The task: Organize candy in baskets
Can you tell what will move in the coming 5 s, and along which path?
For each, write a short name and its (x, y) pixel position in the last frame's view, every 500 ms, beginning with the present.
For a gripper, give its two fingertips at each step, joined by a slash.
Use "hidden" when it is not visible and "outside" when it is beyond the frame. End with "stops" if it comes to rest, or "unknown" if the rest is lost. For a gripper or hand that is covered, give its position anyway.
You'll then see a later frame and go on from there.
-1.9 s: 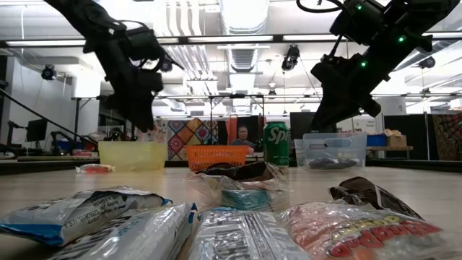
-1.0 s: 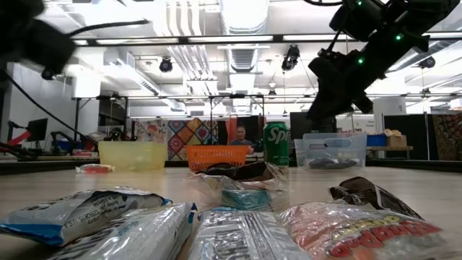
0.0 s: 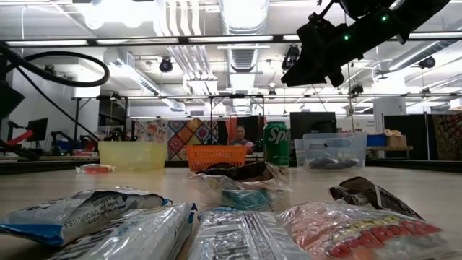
brown chocolate packet: hidden hidden hidden (238, 52) (262, 51) (275, 52) (281, 61) (313, 100) (331, 136) (330, 152) (325, 155)
robot's left gripper: outside outside (190, 39)/(190, 39) (241, 48)/(241, 48) (265, 47)/(265, 47) (275, 48)/(275, 48) (274, 49)/(277, 48) (262, 65)/(269, 65) (248, 79)/(255, 80) (238, 87)/(243, 88) (127, 102)/(132, 105)
robot's right gripper: (283, 81)/(287, 84) (283, 81)/(287, 84) (275, 66)/(277, 72) (273, 31)/(274, 39) (273, 27)/(276, 44) (274, 28)/(275, 43) (275, 36)/(275, 37) (293, 74)/(293, 74) (332, 113)/(334, 113) (327, 112)/(335, 111) (322, 111)/(331, 111)

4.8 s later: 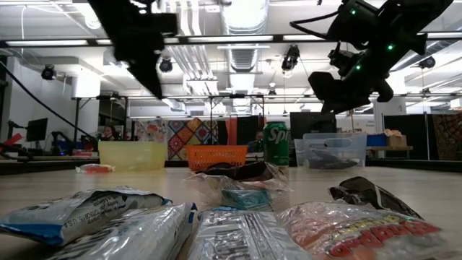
red candy in clear wrapper: (95, 169) (95, 169) (95, 169) (95, 169) (95, 168) (95, 164) (106, 154) (136, 134) hidden hidden hidden
robot's left gripper: (160, 97)/(162, 99) (113, 129)/(116, 133) (98, 148)/(100, 156) (89, 160)/(89, 170) (89, 164)/(89, 172) (88, 167)/(88, 167) (108, 133)/(108, 133) (136, 109)/(136, 109) (139, 141)/(139, 141) (143, 138)/(143, 139) (148, 124)/(150, 124)
robot's right gripper: (324, 112)/(334, 112) (321, 111)/(331, 112) (321, 112)/(331, 113) (321, 112)/(331, 113) (319, 113)/(329, 113) (319, 114)/(328, 114) (319, 114)/(328, 114) (319, 113)/(328, 114) (319, 114)/(328, 114) (318, 115)/(327, 116) (309, 118)/(317, 121)

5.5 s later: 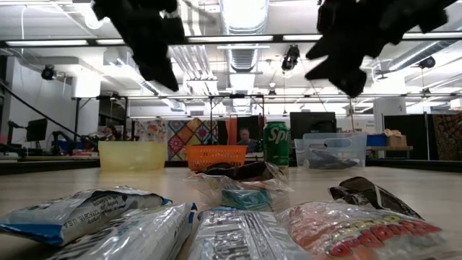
brown chocolate packet: (239, 173) (239, 173) (239, 173) (239, 173) (239, 173) (239, 173) (244, 136) (283, 87) (319, 108) (326, 135) (323, 149)
robot's left gripper: (175, 89)/(174, 86) (149, 62)/(144, 57) (119, 45)/(109, 37) (73, 26)/(56, 15) (69, 38)/(51, 28) (70, 34)/(52, 24) (70, 33)/(53, 23) (73, 27)/(55, 16) (85, 30)/(70, 20) (95, 33)/(83, 23) (67, 54)/(51, 39)
robot's right gripper: (307, 61)/(306, 77) (309, 29)/(308, 50) (261, 32)/(265, 57) (247, 103)/(252, 109) (252, 140)/(260, 139) (250, 179)/(258, 171) (250, 163)/(250, 163) (285, 63)/(285, 63) (332, 106)/(332, 105) (330, 134)/(332, 134) (319, 130)/(327, 128)

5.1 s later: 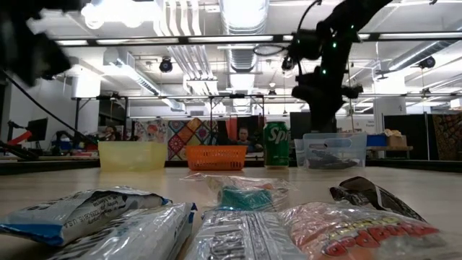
silver and blue candy bar: hidden hidden hidden hidden hidden hidden (17, 97) (111, 75) (197, 82) (214, 111) (217, 135)
robot's left gripper: (30, 83)/(10, 67) outside outside outside outside outside outside (117, 58)/(117, 58) (201, 83)/(201, 83) (206, 122)/(206, 122) (203, 131)/(204, 132)
robot's right gripper: (316, 125)/(324, 124) (305, 106)/(312, 106) (302, 103)/(309, 104) (302, 103)/(309, 104) (301, 102)/(307, 103) stops

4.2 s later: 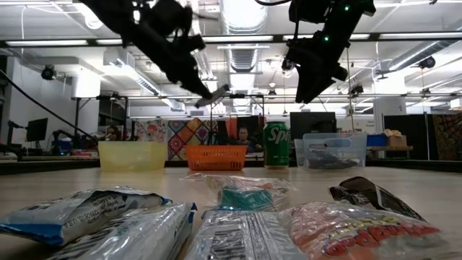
silver and blue candy bar: (213, 96) (215, 120) (218, 145) (219, 160) stops
robot's left gripper: (209, 95)/(209, 95) (203, 131)/(204, 131) (203, 130)/(204, 131) (192, 101)/(193, 98) (140, 76)/(136, 63) outside outside outside outside (66, 112)/(66, 112) (136, 99)/(136, 99)
robot's right gripper: (299, 101)/(305, 102) (299, 101)/(305, 102) (299, 101)/(305, 102) (299, 101)/(305, 102) (297, 99)/(303, 100) (297, 96)/(302, 98) (293, 95)/(299, 96) (293, 95)/(299, 96) (293, 94)/(299, 96) (293, 72)/(296, 78) (330, 62)/(327, 74)

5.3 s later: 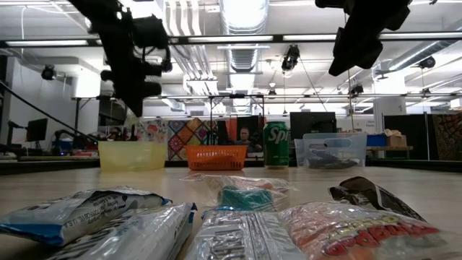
brown chocolate packet: (374, 199) (374, 199) (374, 199) (374, 199) (374, 199) (374, 199) (380, 211) (365, 191) (301, 80) (318, 123) (332, 157)
Ring Pop packet: (361, 233) (361, 233) (361, 233) (361, 233) (361, 233) (361, 233) (346, 235) stops
robot's left gripper: (138, 114)/(138, 114) (140, 140)/(140, 140) (133, 135)/(136, 136) (156, 104)/(157, 102) (159, 86)/(158, 80) (172, 66)/(170, 58) (173, 68)/(171, 61) (172, 70)/(170, 63) (171, 73)/(168, 66) (173, 76)/(171, 68) (178, 84)/(176, 77)
robot's right gripper: (339, 58)/(334, 72) (335, 59)/(331, 72) (319, 52)/(317, 67) (292, 96)/(290, 104) (335, 124)/(309, 131) (390, 165)/(343, 163) (370, 206)/(333, 199) (346, 180)/(345, 180) (299, 78)/(299, 78) (321, 104)/(321, 104) (321, 114)/(326, 113)

